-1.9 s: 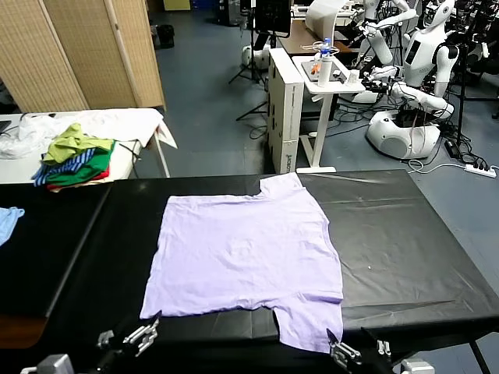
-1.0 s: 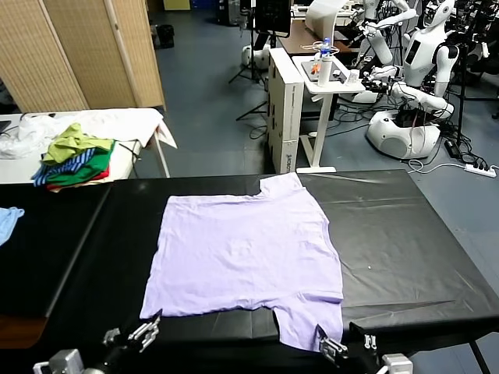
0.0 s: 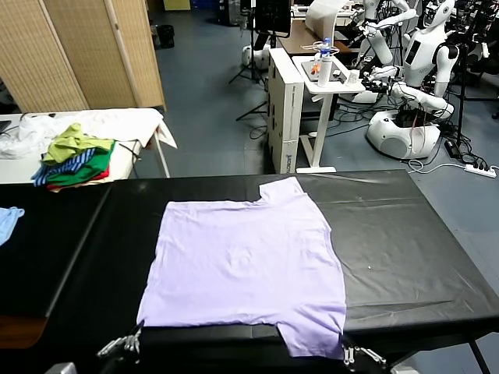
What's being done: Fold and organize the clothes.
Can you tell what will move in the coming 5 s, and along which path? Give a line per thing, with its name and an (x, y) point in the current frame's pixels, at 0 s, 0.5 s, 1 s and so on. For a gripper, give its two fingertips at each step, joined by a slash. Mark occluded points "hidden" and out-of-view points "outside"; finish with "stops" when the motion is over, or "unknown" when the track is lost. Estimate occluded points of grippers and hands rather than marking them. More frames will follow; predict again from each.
lavender T-shirt: (249, 266) (249, 263) (248, 246) (248, 240) (248, 239) (248, 239) (248, 239) (248, 239) (247, 246) (247, 255) (246, 264)
robot's left gripper: (144, 320)/(147, 319) (146, 299)/(149, 298) (152, 268)/(155, 267) (154, 254)/(157, 253) (156, 257)/(158, 256) (147, 266)/(172, 262) (145, 279)/(176, 273) (157, 277)/(164, 276) (150, 286)/(153, 286) (137, 303)/(141, 302) (134, 314)/(137, 313)
robot's right gripper: (342, 327)/(339, 327) (341, 280)/(338, 280) (326, 252)/(323, 252) (324, 237)/(321, 237) (323, 239)/(318, 239) (347, 257)/(318, 259) (350, 266)/(327, 268) (338, 271)/(335, 271) (346, 279)/(343, 279) (348, 292)/(345, 292) (349, 300)/(332, 304)

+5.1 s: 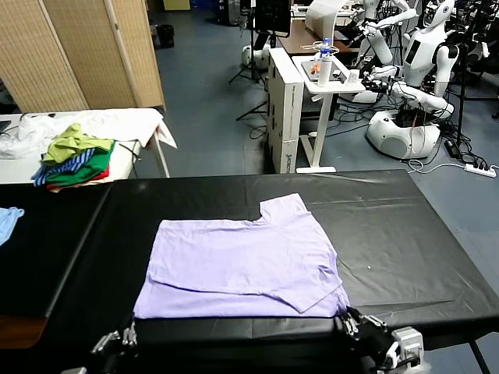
lavender T-shirt: (246, 266) (246, 266) (246, 266) (246, 266) (246, 266) (246, 266) (246, 266) (246, 266) (246, 266) (244, 271) (243, 276)
white handheld controller: hidden hidden (497, 199) (490, 196) (486, 194) (487, 196) (487, 197) (489, 194) (497, 192) hidden hidden
robot's left gripper: (130, 312)/(138, 310) (123, 292)/(157, 284) (142, 243)/(169, 235) (149, 229)/(174, 223) (149, 220)/(174, 215) (152, 221)/(177, 216) (159, 222)/(172, 220) (165, 220)/(168, 219) (161, 219)/(163, 219) (158, 223)/(161, 223) (154, 233)/(156, 233)
robot's right gripper: (354, 297)/(328, 303) (358, 252)/(326, 258) (337, 223)/(309, 226) (327, 206)/(301, 208) (321, 201)/(297, 202) (317, 204)/(298, 205) (305, 206)/(303, 206) (304, 201)/(302, 201) (310, 197)/(307, 197) (319, 206)/(316, 206) (329, 233)/(327, 234)

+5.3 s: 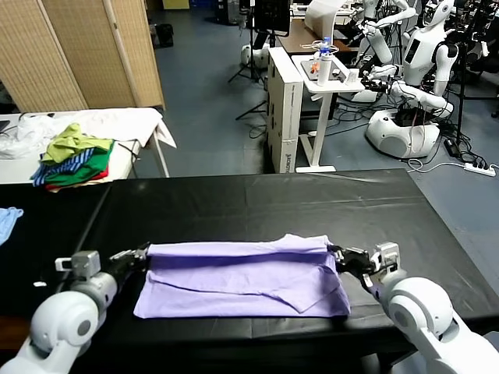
robot's left gripper: (151, 243)/(154, 243) (146, 262)/(149, 262) (147, 273)/(150, 273) (123, 278)/(154, 275) (128, 255)/(159, 250) (136, 262)/(165, 257) (149, 261)/(160, 258) (152, 259)/(154, 258) (133, 265)/(163, 259) (134, 281)/(163, 273) (146, 287)/(164, 280)
robot's right gripper: (329, 245)/(326, 245) (330, 256)/(328, 257) (326, 265)/(324, 265) (344, 251)/(315, 259) (346, 234)/(317, 237) (332, 239)/(305, 241) (321, 240)/(313, 241) (323, 240)/(313, 240) (349, 233)/(320, 234) (366, 238)/(335, 238) (366, 234)/(335, 234)

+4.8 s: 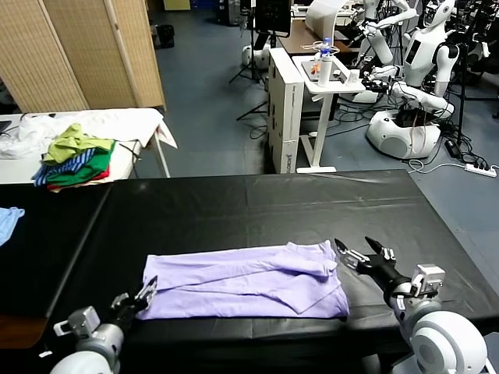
lavender T-shirt: (242, 284) (240, 284) (206, 283) (186, 282) (193, 281) (208, 280) (218, 280) stops
robot's left gripper: (141, 285)/(164, 277) (151, 286)/(160, 283) (127, 271)/(132, 271) (81, 263)/(86, 262) (155, 264)/(160, 263) (217, 261)/(221, 260) (242, 260)/(245, 259) (247, 261)/(251, 260) (247, 268)/(269, 261) (189, 249)/(218, 244) (174, 258)/(204, 252)
robot's right gripper: (366, 235)/(335, 235) (366, 233)/(334, 234) (363, 233)/(332, 233) (356, 235)/(325, 236) (358, 246)/(327, 247) (358, 252)/(327, 252) (354, 253)/(323, 254) (352, 254)/(321, 254) (332, 253)/(302, 257) (291, 246)/(264, 253) (267, 250)/(248, 254)

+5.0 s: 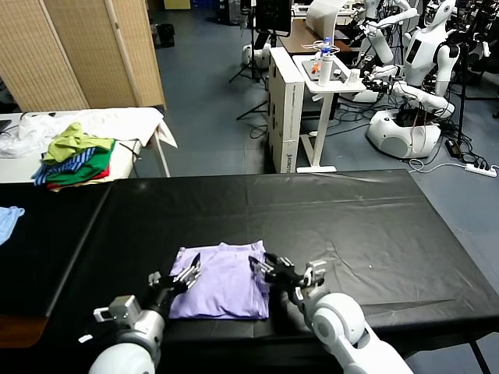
lavender T-shirt: (219, 281) (223, 280) (225, 280) (225, 280) (223, 279) (221, 278) (180, 275) (112, 271) (107, 269) (148, 273) (165, 276)
robot's left gripper: (174, 258)/(204, 252) (166, 258)/(196, 252) (165, 258)/(194, 252) (172, 263)/(195, 255) (174, 272)/(196, 262) (183, 270)/(190, 266) (162, 264)/(165, 263) (88, 253)/(93, 253) (65, 239)/(70, 239) (171, 248)/(174, 247) (218, 260)/(227, 258)
robot's right gripper: (267, 250)/(248, 254) (261, 246)/(259, 246) (287, 244)/(262, 248) (319, 243)/(290, 246) (320, 244)/(292, 248) (319, 245)/(290, 249) (317, 248)/(288, 252) (309, 251)/(280, 255) (306, 254)/(277, 258) (310, 259)/(281, 263) (299, 259)/(270, 263)

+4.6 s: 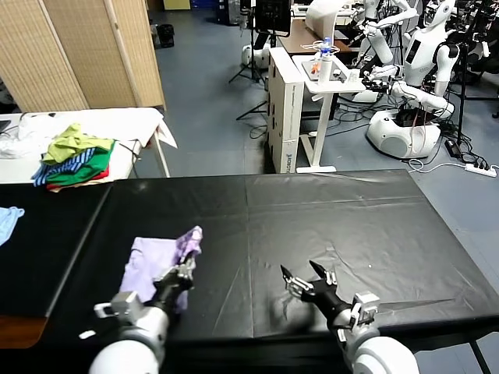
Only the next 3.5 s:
lavender T-shirt: (157, 274) (166, 277) (175, 279) (190, 279) (213, 276) (231, 273) stops
robot's left gripper: (183, 249)/(186, 249) (217, 259)/(235, 257) (179, 251)/(212, 250) (159, 252)/(193, 249) (151, 255)/(185, 251) (146, 257)/(180, 252) (125, 280)/(162, 275) (120, 302)/(159, 298)
robot's right gripper: (310, 259)/(281, 262) (292, 260)/(264, 264) (249, 266)/(222, 270) (232, 273)/(223, 274) (265, 266)/(263, 266) (306, 258)/(280, 265) (332, 246)/(301, 256) (371, 276)/(334, 282)

